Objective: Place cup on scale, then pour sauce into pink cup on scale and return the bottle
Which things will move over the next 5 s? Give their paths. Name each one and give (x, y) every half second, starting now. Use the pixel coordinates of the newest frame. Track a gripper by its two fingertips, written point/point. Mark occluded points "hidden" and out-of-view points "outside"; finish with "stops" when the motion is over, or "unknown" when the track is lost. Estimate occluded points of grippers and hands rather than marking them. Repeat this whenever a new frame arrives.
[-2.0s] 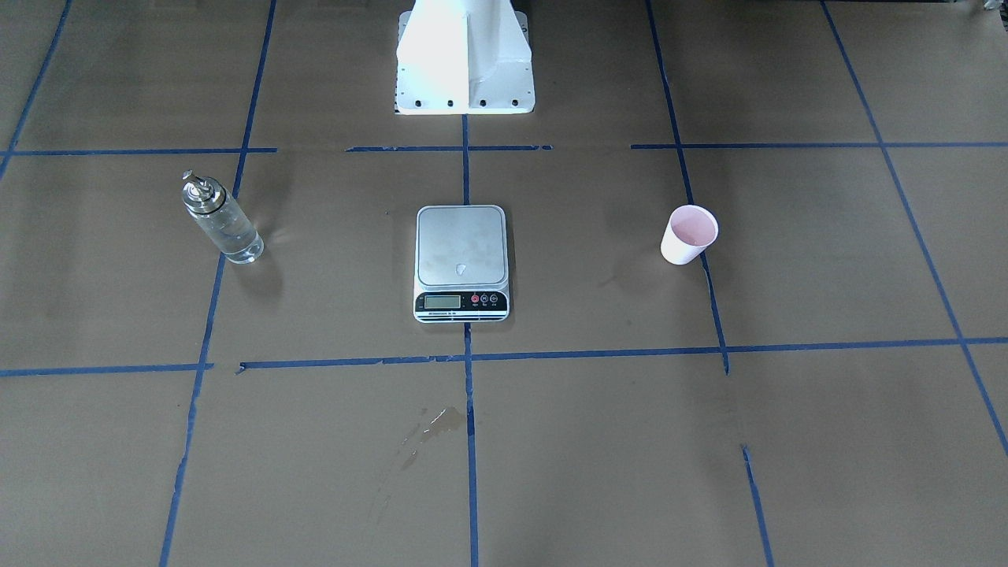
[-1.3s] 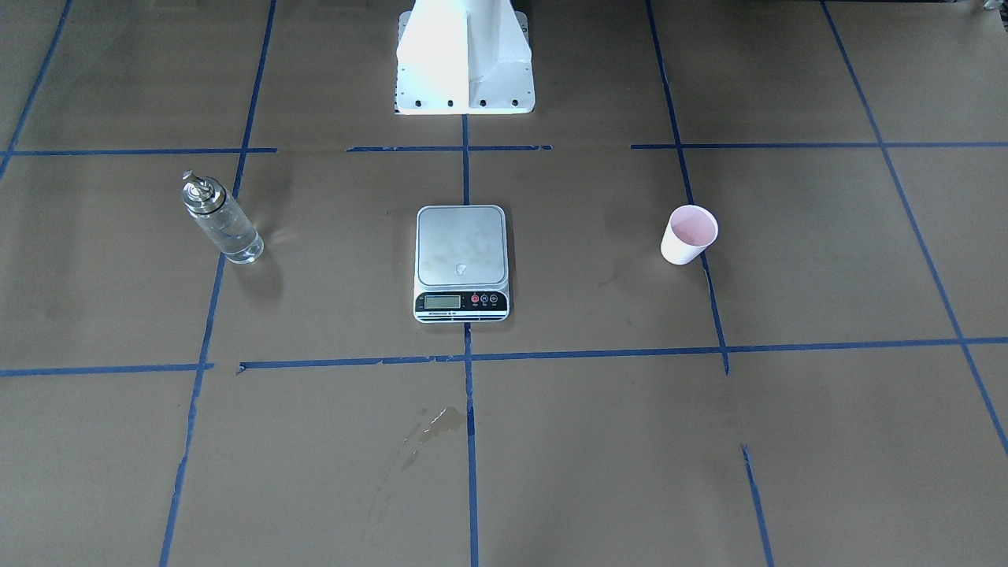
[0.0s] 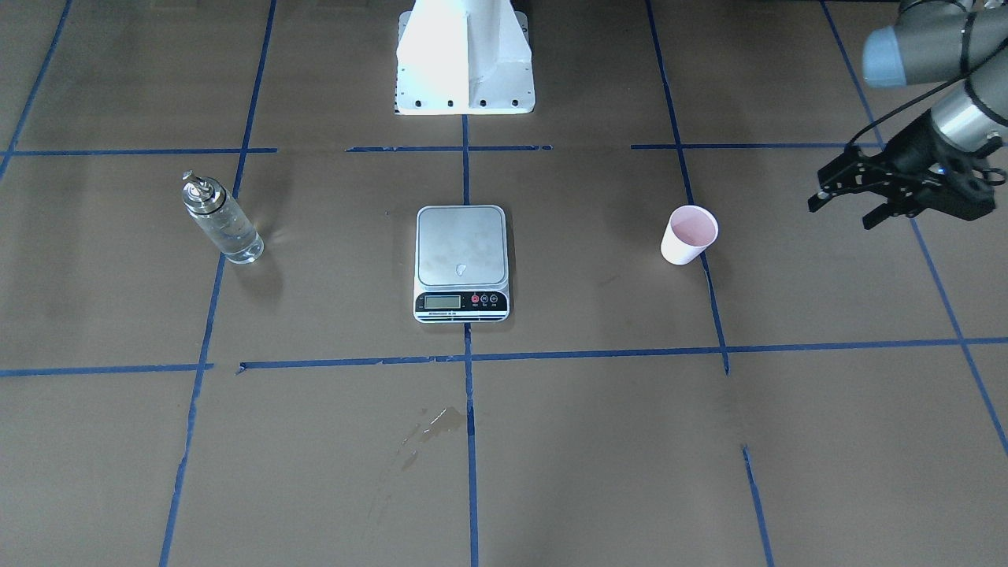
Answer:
pink cup: (688, 235) (688, 235) (688, 235) (684, 234) (666, 232) (609, 232) (542, 233) (475, 234) (460, 234) stops
robot's left gripper: (862, 225)/(811, 208) (773, 215)/(726, 207) (745, 223)/(699, 218) (730, 226)/(691, 222) (697, 227)/(693, 227) (608, 231)/(606, 231) (499, 219)/(498, 219) (482, 222)/(481, 222) (482, 221)/(480, 222) (486, 219)/(477, 221) (489, 200)/(459, 202)

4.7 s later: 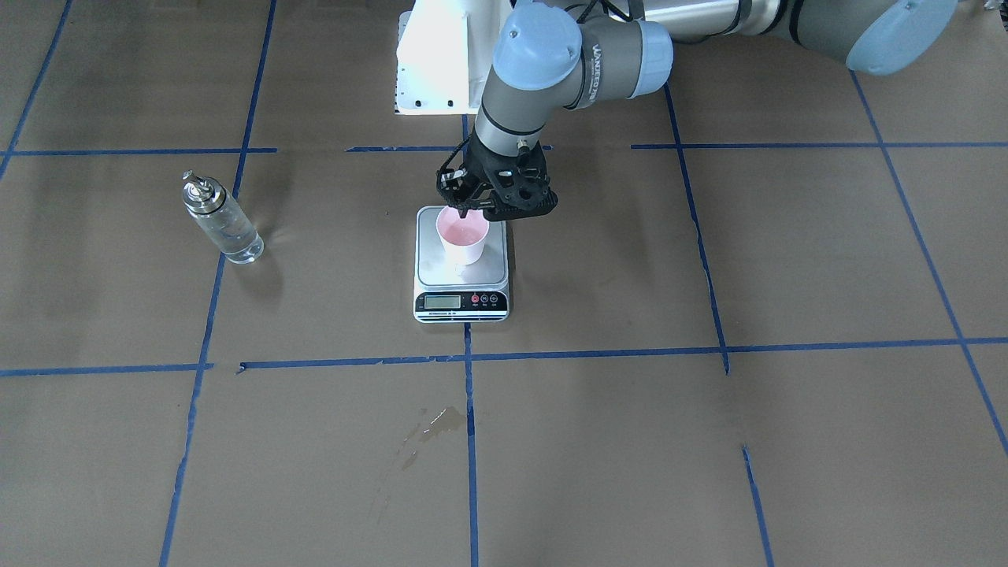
robot's left gripper: (487, 210)/(465, 213) (505, 206)/(474, 208) (544, 223)/(513, 227) (575, 241)/(544, 245) (630, 265)/(597, 265) (743, 295)/(706, 288) (827, 307)/(786, 297) (847, 306)/(805, 296) (855, 303)/(811, 293) (856, 300)/(812, 289) (855, 293)/(810, 282)
robot's right gripper: outside (3, 203)/outside (118, 195)/(68, 225) (205, 147)/(161, 177) (262, 147)/(216, 171) (267, 157)/(215, 174) (253, 169)/(196, 179) (262, 182)/(205, 191) (250, 197)/(193, 204) (247, 209)/(189, 214) (250, 215)/(193, 219)

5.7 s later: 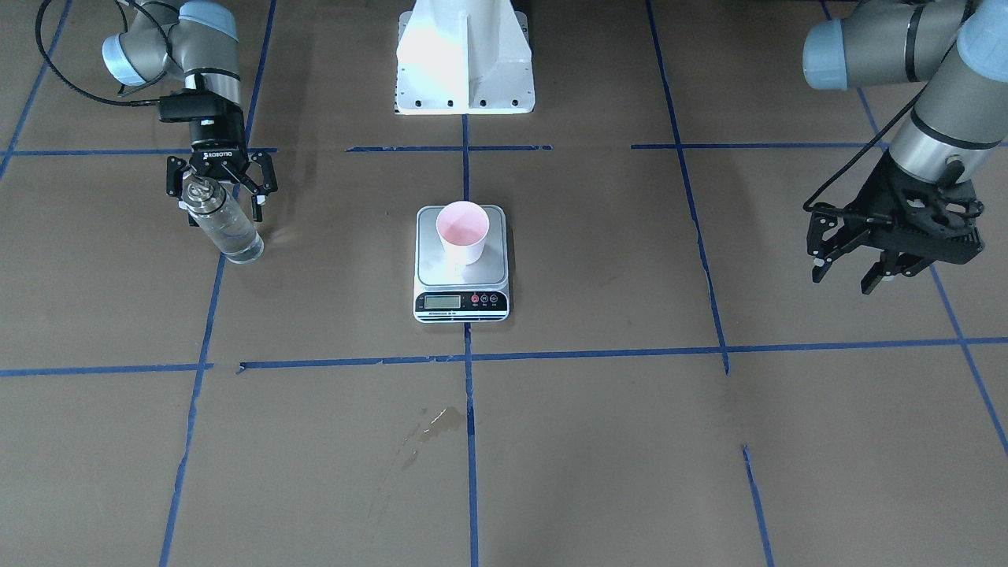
clear glass bottle with metal spout: (224, 221) (224, 221) (226, 220) (229, 219) (255, 219) (293, 218) (327, 217) (332, 217) (337, 218) (342, 219) (347, 223)
robot's left gripper: (861, 289)/(816, 278) (861, 287)/(816, 276) (862, 285)/(816, 274) (866, 285)/(819, 274) (865, 284)/(819, 273) (860, 280)/(814, 269) (857, 276)/(813, 265) (853, 273)/(810, 262) (851, 269)/(809, 257) stops
robot's right gripper: (257, 222)/(198, 226) (247, 234)/(188, 237) (260, 238)/(203, 242) (254, 242)/(211, 245) (257, 238)/(213, 241) (301, 247)/(254, 245) (349, 242)/(304, 237) (350, 241)/(312, 232) (359, 230)/(331, 219) (351, 238)/(331, 228) (358, 249)/(342, 240)

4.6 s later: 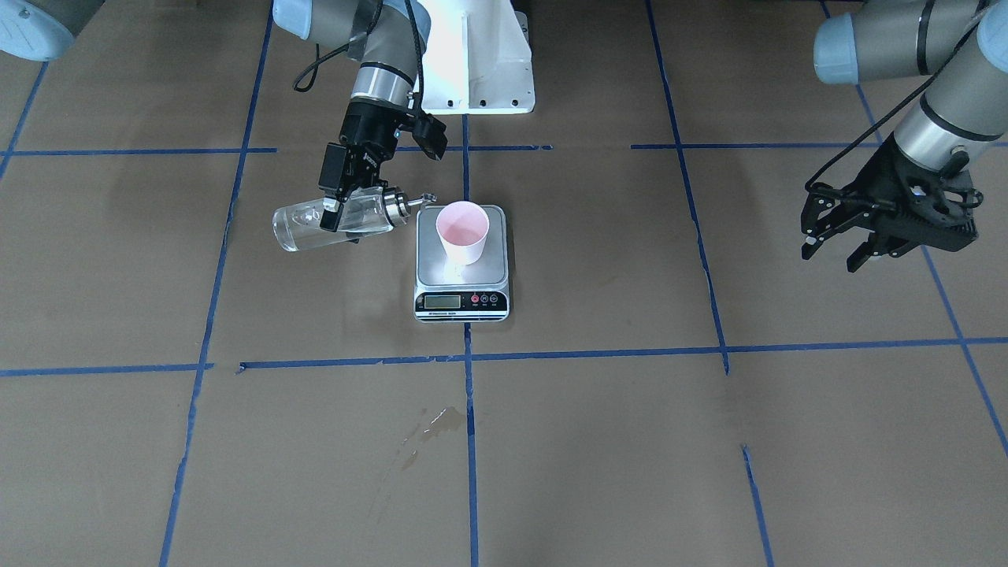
clear glass bottle with metal spout: (343, 219) (348, 225) (353, 230) (357, 236) (355, 232) (355, 227) (355, 221) (356, 216) (327, 215) (265, 220) (231, 224)
robot's right gripper: (350, 241)/(331, 231) (359, 251)/(345, 241) (357, 258)/(350, 248) (354, 259)/(353, 249) (353, 257)/(351, 246) (350, 249)/(343, 236) (354, 243)/(333, 229) (379, 239)/(339, 231) (354, 233)/(308, 230) (290, 247)/(247, 242) (246, 248)/(204, 244)

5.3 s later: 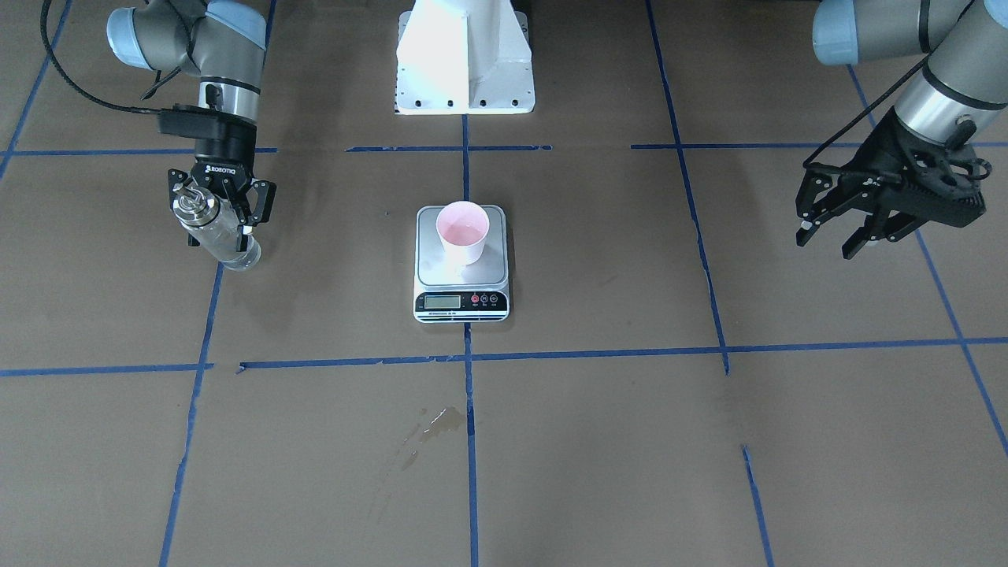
robot's right gripper: (240, 252)/(198, 247) (236, 255)/(194, 250) (236, 257)/(194, 251) (235, 259)/(194, 253) (239, 258)/(197, 252) (248, 254)/(192, 246) (252, 247)/(194, 240) (252, 232)/(195, 228) (257, 208)/(201, 206) (241, 184)/(186, 184) (196, 181)/(141, 180)

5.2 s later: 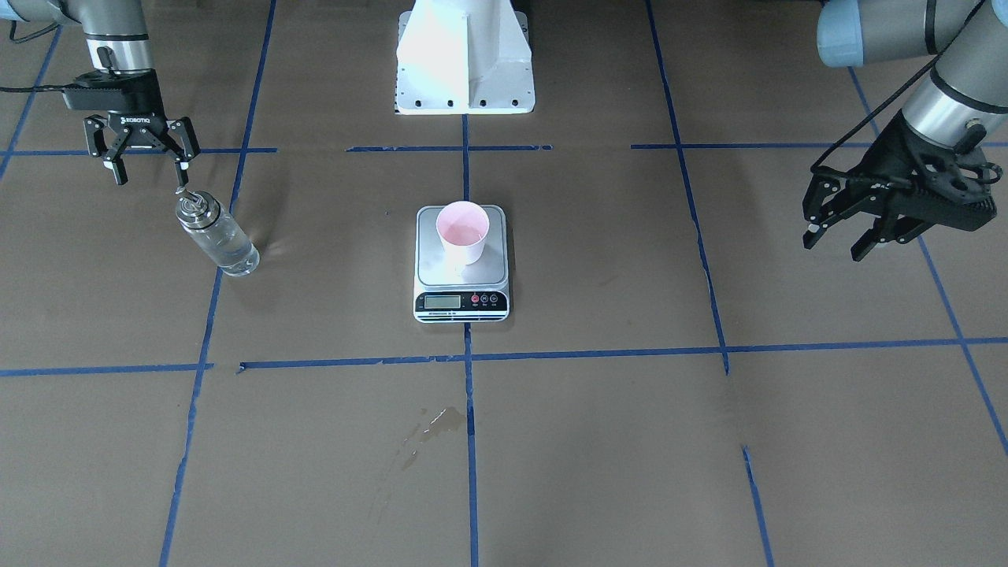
robot's left gripper: (851, 256)/(807, 244) (854, 263)/(810, 252) (889, 271)/(845, 258) (996, 265)/(940, 246) outside outside outside outside outside stops
robot's right gripper: (185, 184)/(128, 183) (126, 198)/(63, 199) (37, 210)/outside outside outside outside outside outside outside outside outside

